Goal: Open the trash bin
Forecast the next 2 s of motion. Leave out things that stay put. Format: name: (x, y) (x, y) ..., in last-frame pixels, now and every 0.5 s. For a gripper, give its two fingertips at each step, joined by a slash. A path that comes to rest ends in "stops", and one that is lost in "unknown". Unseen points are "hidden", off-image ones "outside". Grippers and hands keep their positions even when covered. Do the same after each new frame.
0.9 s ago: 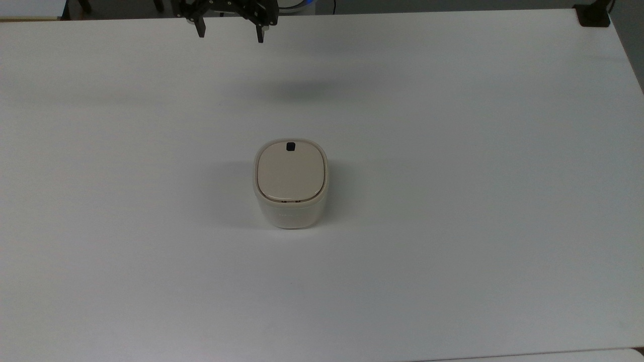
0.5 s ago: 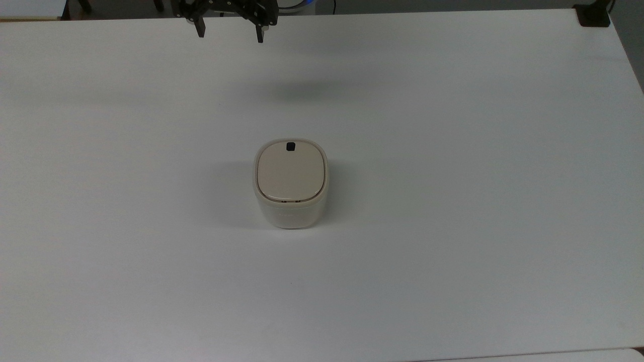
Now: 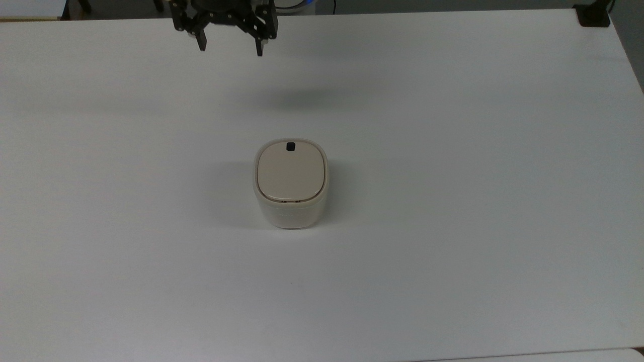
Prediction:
gripper: (209, 53)/(259, 57) (242, 107)/(255, 107) (279, 151)/(279, 151) (288, 160)/(288, 160) (268, 117)/(277, 116)

